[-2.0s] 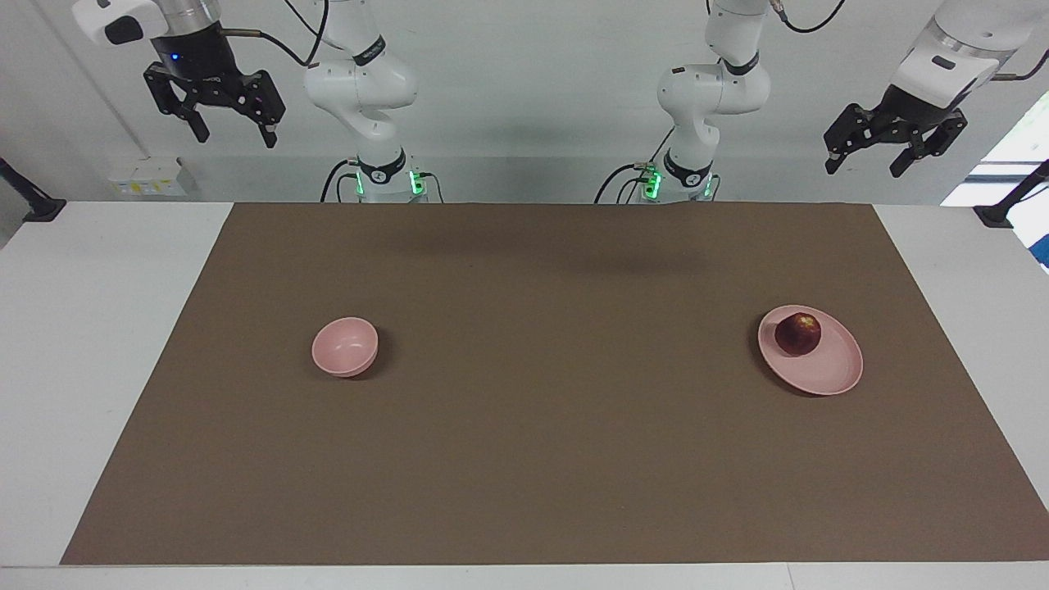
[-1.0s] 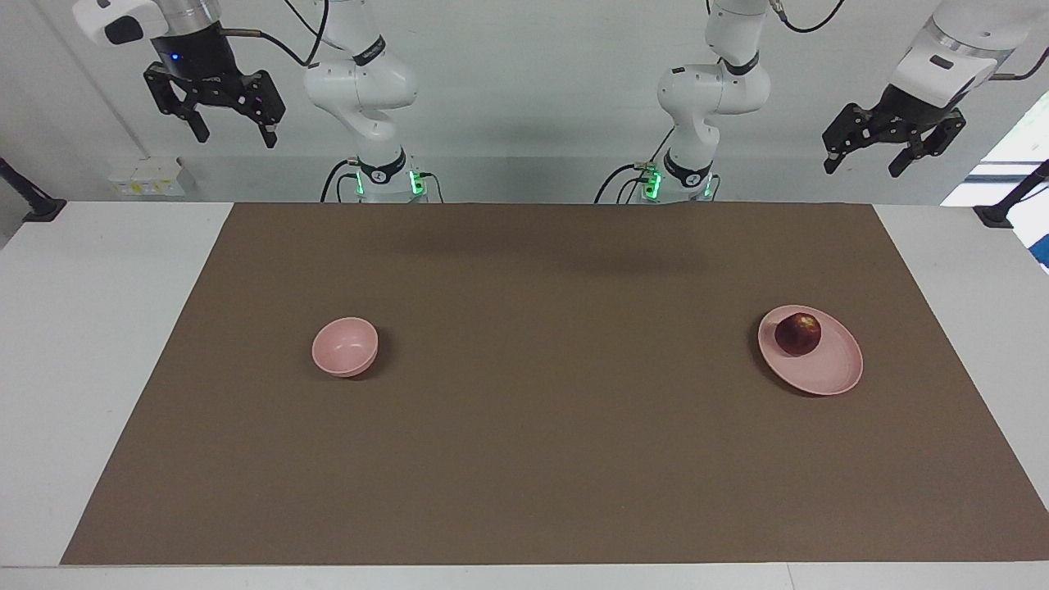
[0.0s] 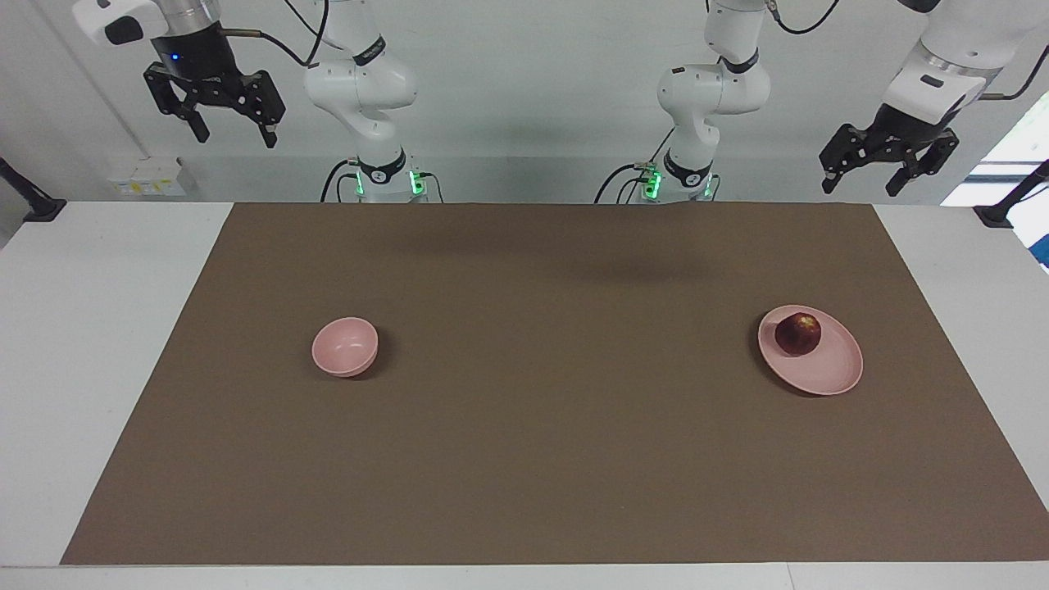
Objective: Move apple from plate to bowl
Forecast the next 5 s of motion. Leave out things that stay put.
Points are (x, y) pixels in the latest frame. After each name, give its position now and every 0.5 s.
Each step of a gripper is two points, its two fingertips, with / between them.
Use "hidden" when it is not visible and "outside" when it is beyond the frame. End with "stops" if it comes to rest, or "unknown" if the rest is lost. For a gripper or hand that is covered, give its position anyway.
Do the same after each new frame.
red apple: (798, 333) (798, 333) (798, 333) (798, 333) (798, 333) (801, 334) (797, 323) (681, 293) (582, 268) (551, 258) (507, 239)
robot's left gripper: (830, 190)/(889, 192) (811, 241)/(867, 242) (805, 274)/(856, 275) (794, 305)/(841, 305) (782, 325)/(827, 325) (789, 329)/(820, 328) (780, 312)/(813, 314) (676, 288)/(708, 291) (572, 258)/(601, 264) (513, 234)/(540, 243) (488, 219)/(513, 230)
robot's right gripper: (206, 137)/(270, 142) (206, 137)/(269, 142) (220, 139)/(283, 142) (238, 150)/(298, 151) (243, 154)/(304, 153) (242, 155)/(303, 155) (252, 160)/(311, 158) (280, 174)/(336, 170) (358, 195)/(405, 199) (389, 210)/(418, 224) (414, 220)/(433, 238)

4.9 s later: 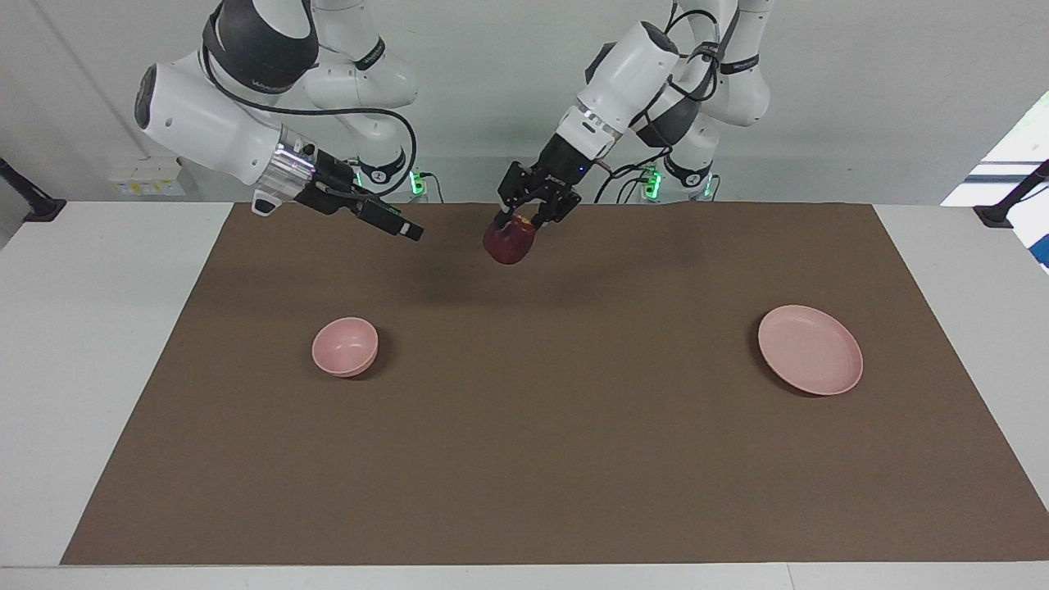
red apple: (508, 239) (501, 236) (483, 233) (482, 232) (480, 231) (479, 231) (479, 231) (469, 238) (438, 252) (401, 281) (366, 329)
robot's left gripper: (492, 221)/(517, 231) (480, 220)/(504, 231) (473, 215)/(497, 227) (472, 214)/(495, 226) (471, 214)/(494, 226) (470, 214)/(494, 226) (470, 214)/(497, 226) (470, 212)/(498, 224) (479, 217)/(515, 226) (540, 240)/(581, 245) (636, 259)/(683, 264)
robot's right gripper: (408, 219)/(428, 237) (443, 222)/(463, 241) (462, 228)/(483, 244) (471, 226)/(493, 242) (478, 228)/(497, 239) (477, 228)/(496, 239) (477, 229)/(497, 240) (468, 234)/(487, 245) (437, 250)/(459, 258) (376, 298)/(409, 301) (340, 348)/(379, 345)

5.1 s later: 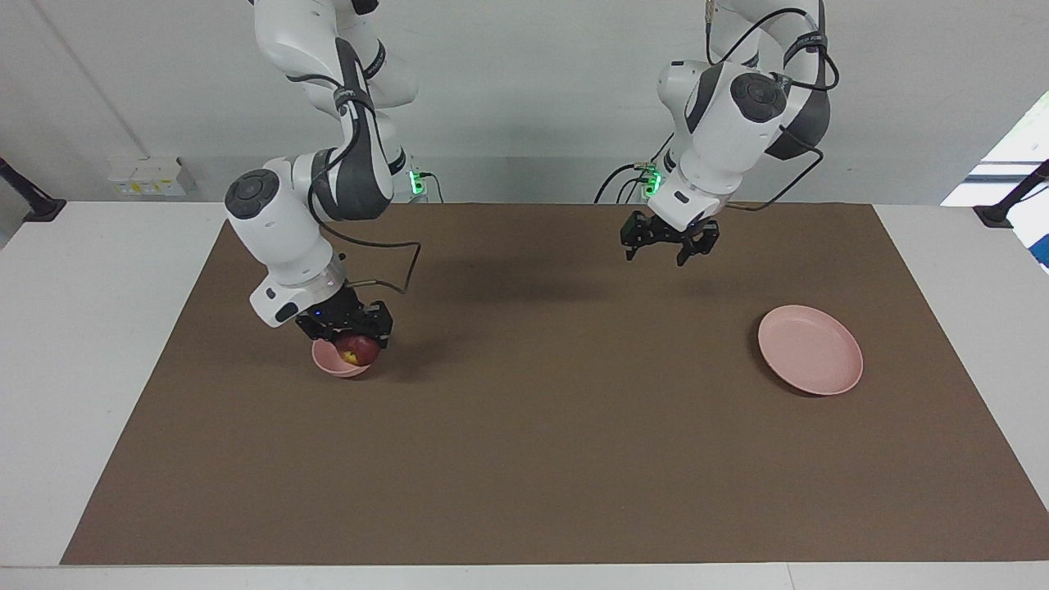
robot's left gripper: (651, 261)/(701, 267) (746, 231)/(803, 237) (806, 168)/(868, 176) (804, 164)/(866, 173) (807, 169)/(871, 173) (809, 172)/(873, 175) (805, 167)/(867, 169) stops
robot's right gripper: (331, 350)/(370, 346) (321, 347)/(360, 342) (326, 346)/(364, 341) (327, 349)/(365, 344) (329, 353)/(366, 348) (330, 355)/(366, 350) (331, 355)/(367, 351) (331, 355)/(368, 351) (326, 355)/(370, 349) (313, 351)/(361, 344) (281, 310)/(335, 303)

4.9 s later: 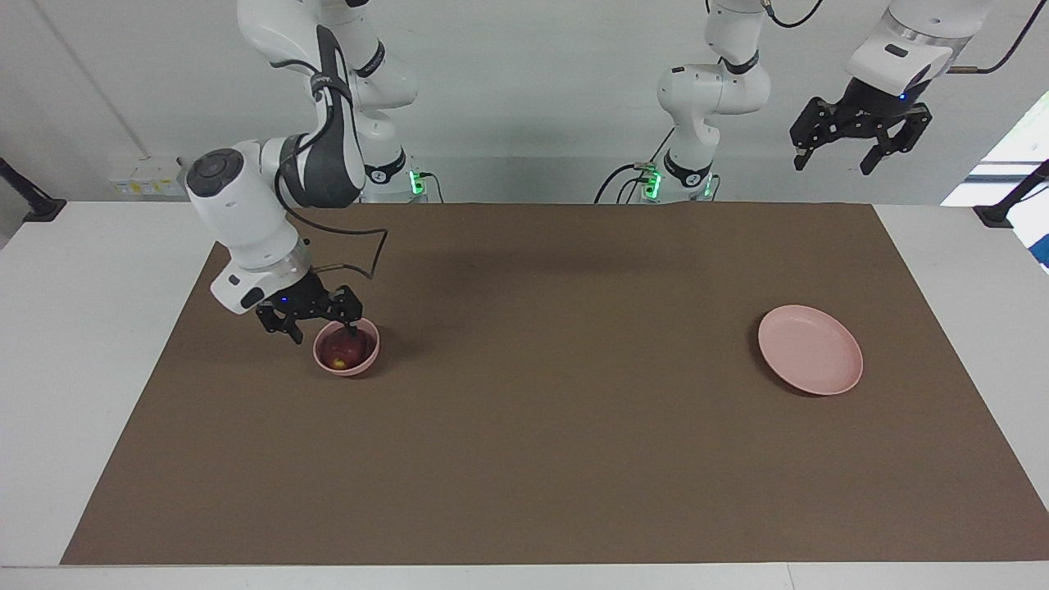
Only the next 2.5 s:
robot's right gripper: (293, 327)/(345, 320) (266, 255)/(323, 251) (246, 197)/(307, 195) (240, 187)/(300, 186) (238, 187)/(298, 186) (231, 178)/(292, 177)

